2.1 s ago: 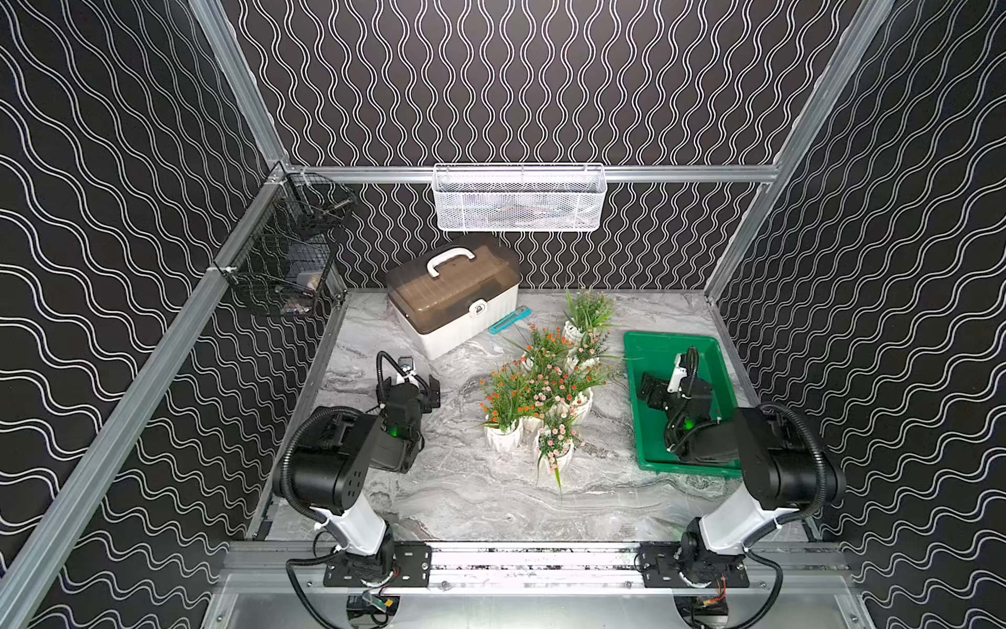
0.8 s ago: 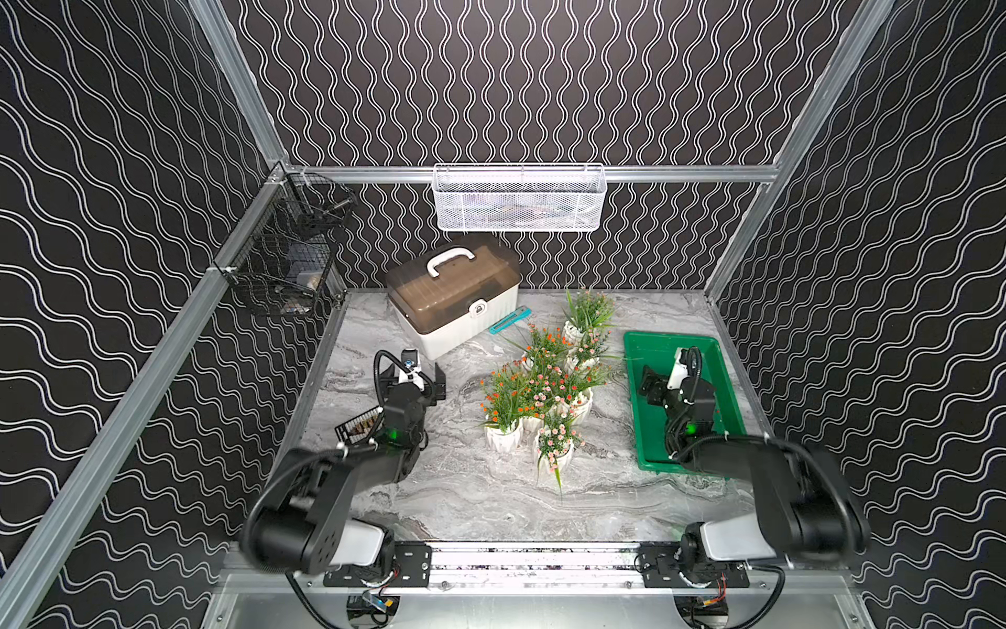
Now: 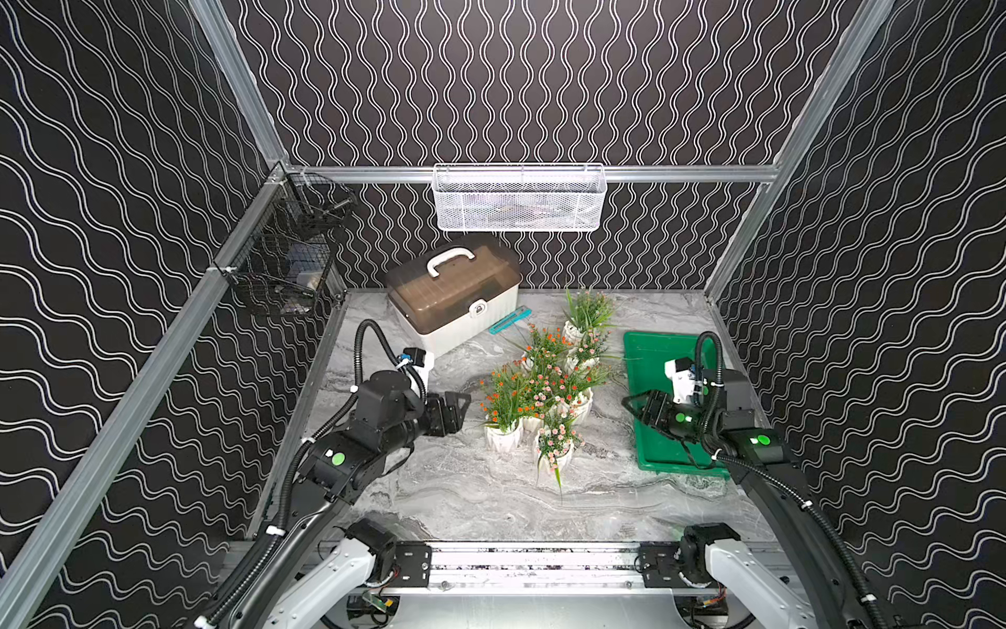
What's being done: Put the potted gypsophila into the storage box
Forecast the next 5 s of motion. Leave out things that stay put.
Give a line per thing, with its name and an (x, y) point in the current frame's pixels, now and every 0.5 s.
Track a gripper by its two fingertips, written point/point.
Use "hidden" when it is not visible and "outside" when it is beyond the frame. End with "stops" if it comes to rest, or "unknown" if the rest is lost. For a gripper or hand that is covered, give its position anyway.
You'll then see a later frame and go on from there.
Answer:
pink gypsophila in white pot: (555, 445) (555, 445) (555, 445) (555, 445) (555, 445) (555, 445) (556, 446) (566, 447) (589, 436) (628, 406) (667, 367)
robot's left gripper: (439, 397)/(469, 398) (466, 435)/(489, 438) (467, 438)/(490, 442) (459, 434)/(482, 437) (459, 436)/(483, 440) (458, 435)/(481, 439) (457, 435)/(481, 438) (457, 435)/(480, 438) (461, 436)/(484, 440) (465, 437)/(487, 442) (458, 427)/(479, 441)
robot's right gripper: (623, 401)/(637, 408) (603, 436)/(611, 443) (584, 449)/(593, 455) (568, 452)/(578, 456) (567, 447)/(574, 450) (565, 445)/(572, 447) (570, 445)/(573, 446) (581, 448)/(583, 448) (601, 437)/(603, 438) (651, 410)/(654, 411) (687, 374)/(689, 375)

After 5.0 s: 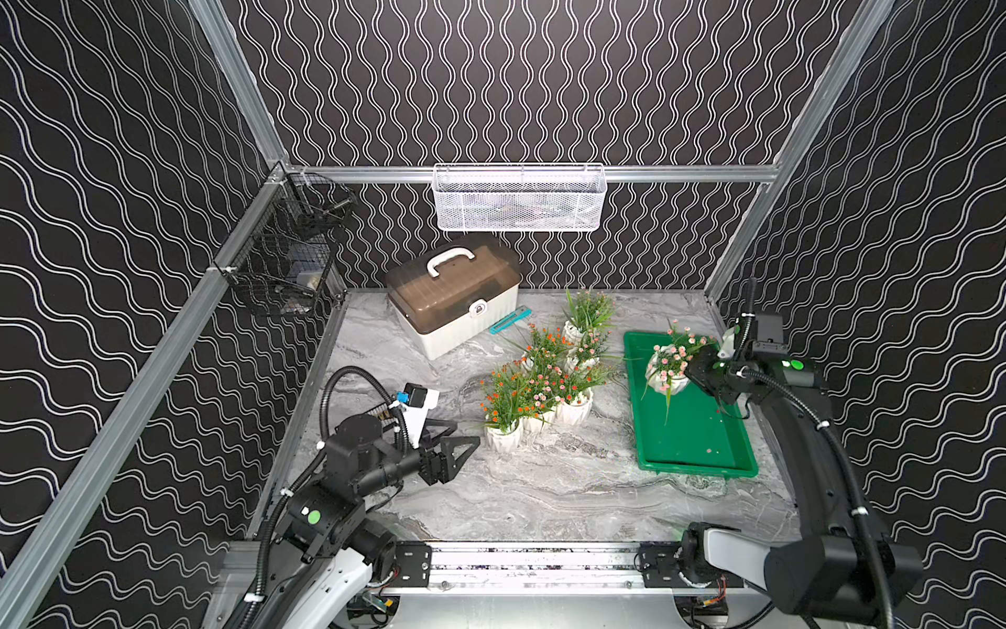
pink gypsophila in white pot: (670, 365) (662, 346) (655, 347) stops
robot's right gripper: (687, 372)/(689, 373) (678, 351)/(680, 352) (670, 351)/(672, 353) (665, 354)/(667, 356) (661, 351)/(667, 357) (683, 345)/(695, 357) (662, 361)/(673, 372) (601, 407)/(612, 413) (586, 403)/(597, 408) stops

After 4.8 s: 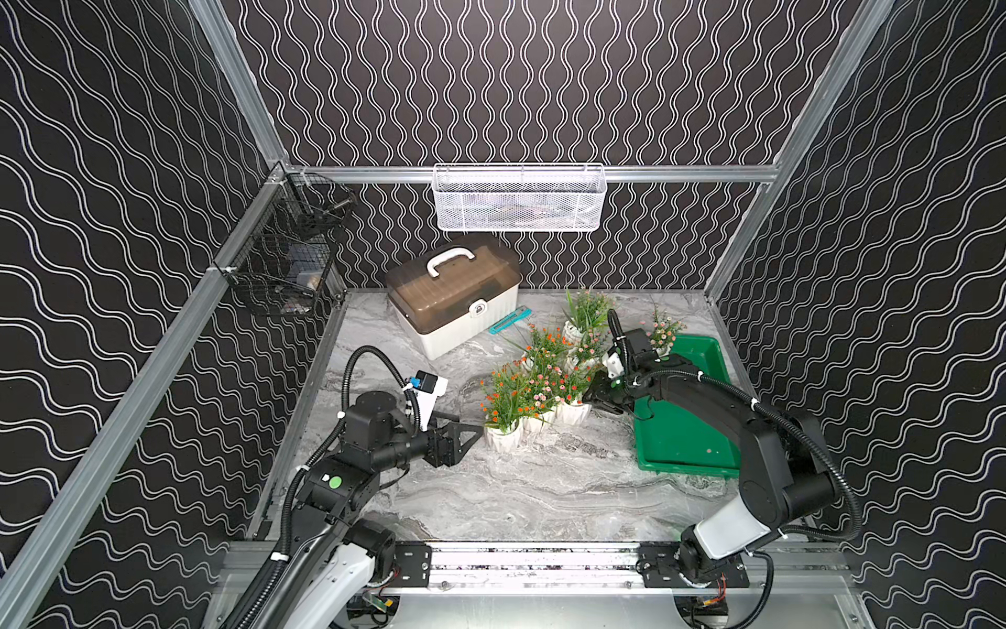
orange gypsophila in white pot: (572, 395) (572, 396) (571, 398) (569, 401) (579, 398) (593, 395) (623, 384) (677, 374) (700, 372) (704, 361) (691, 356)
robot's left gripper: (460, 420)/(482, 431) (480, 437)/(498, 452) (472, 435)/(494, 449) (468, 434)/(491, 447) (468, 434)/(491, 449) (467, 435)/(491, 450) (468, 436)/(491, 451) (467, 436)/(489, 456) (465, 431)/(487, 454) stops
robot's right gripper: (582, 400)/(593, 404) (581, 400)/(591, 404) (582, 400)/(590, 403) (585, 400)/(587, 401) (593, 400)/(595, 400) (611, 396)/(613, 397) (640, 386)/(643, 387) (696, 379)/(699, 381) (724, 384)/(726, 386) (722, 371)/(724, 374) (708, 366)/(709, 368)

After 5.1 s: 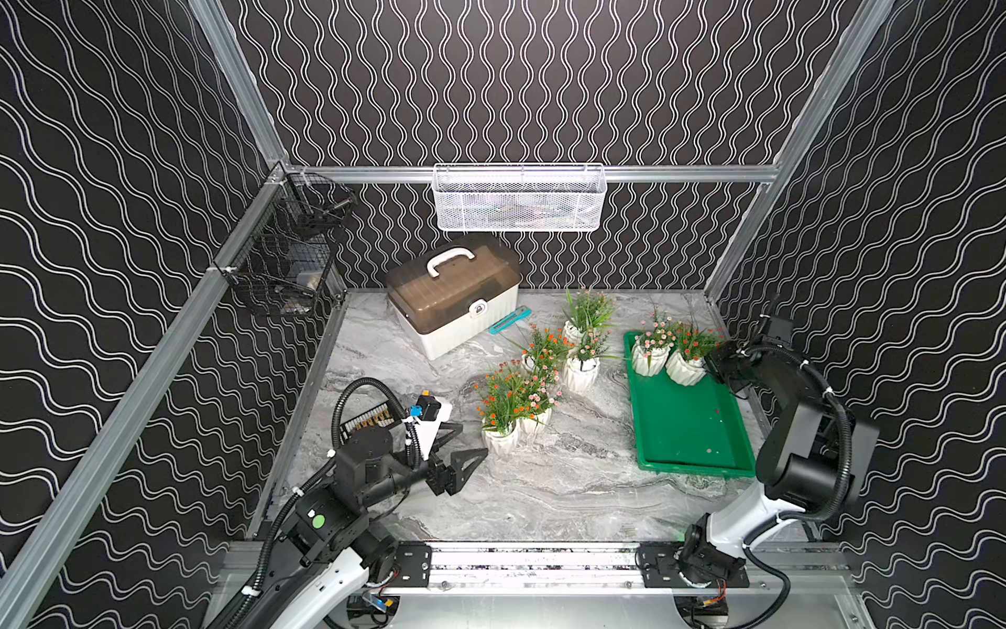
robot's right gripper: (705, 366)/(707, 368) (701, 358)/(703, 361) (697, 356)/(700, 361) (706, 347)/(713, 357) (701, 338)/(709, 347) (645, 363)/(653, 370) (615, 378)/(624, 384) (596, 373)/(607, 379) (594, 370)/(604, 375) (592, 366)/(602, 371) (591, 366)/(597, 369)

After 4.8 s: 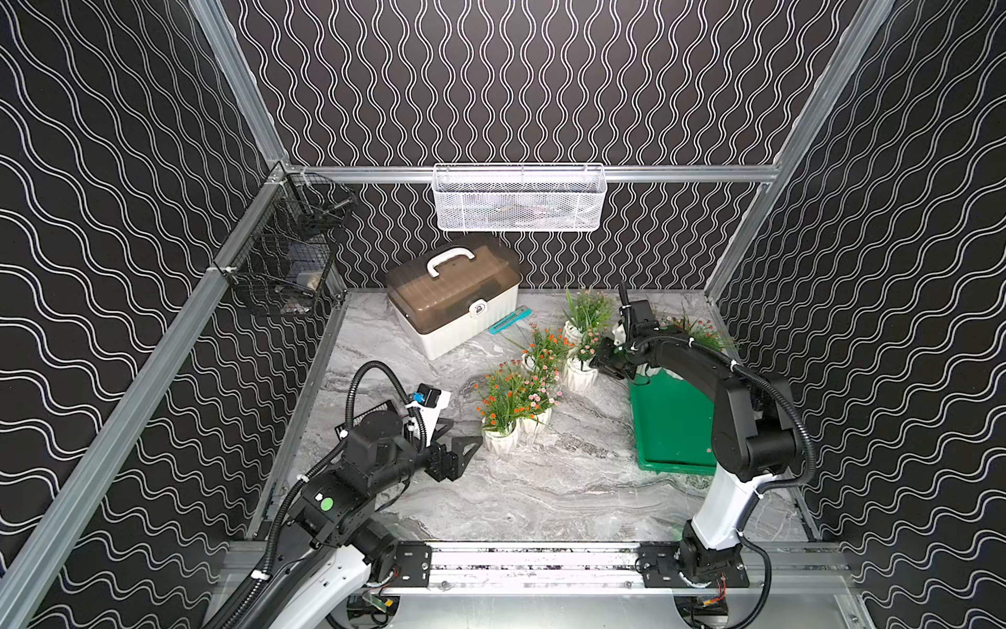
pink gypsophila in white pot: (582, 365) (579, 365) (581, 366) (587, 363) (598, 359) (618, 357) (650, 360) (667, 373) (668, 383) (662, 377) (659, 376)
robot's right gripper: (590, 364)/(598, 369) (591, 364)/(595, 366) (596, 366)/(598, 366) (601, 362)/(603, 363) (615, 358)/(617, 359) (634, 359)/(636, 360) (668, 362)/(670, 363) (689, 387)/(691, 389) (683, 387)/(685, 389) (676, 383)/(678, 384) (671, 384)/(673, 386)

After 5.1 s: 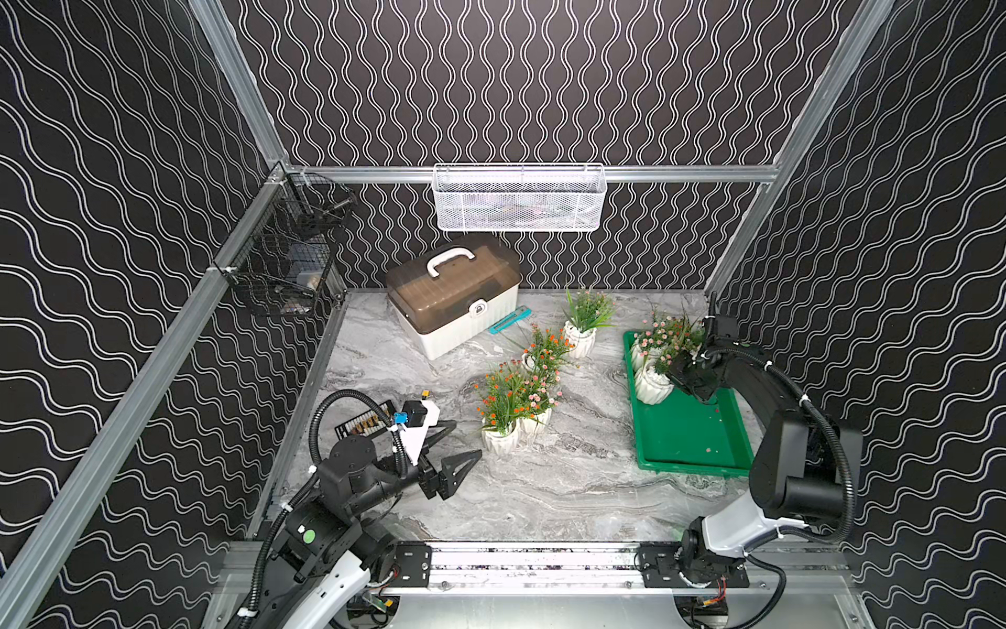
robot's left gripper: (456, 425)/(480, 452) (456, 425)/(480, 452) (456, 425)/(480, 452) (455, 422)/(480, 448) (452, 422)/(478, 446) (438, 415)/(469, 434) stops
robot's right gripper: (671, 381)/(673, 382) (668, 377)/(674, 381) (675, 362)/(686, 370) (667, 357)/(678, 365) (622, 347)/(633, 354) (608, 329)/(620, 336) (597, 334)/(609, 340) (592, 333)/(603, 338) (589, 334)/(597, 337) stops

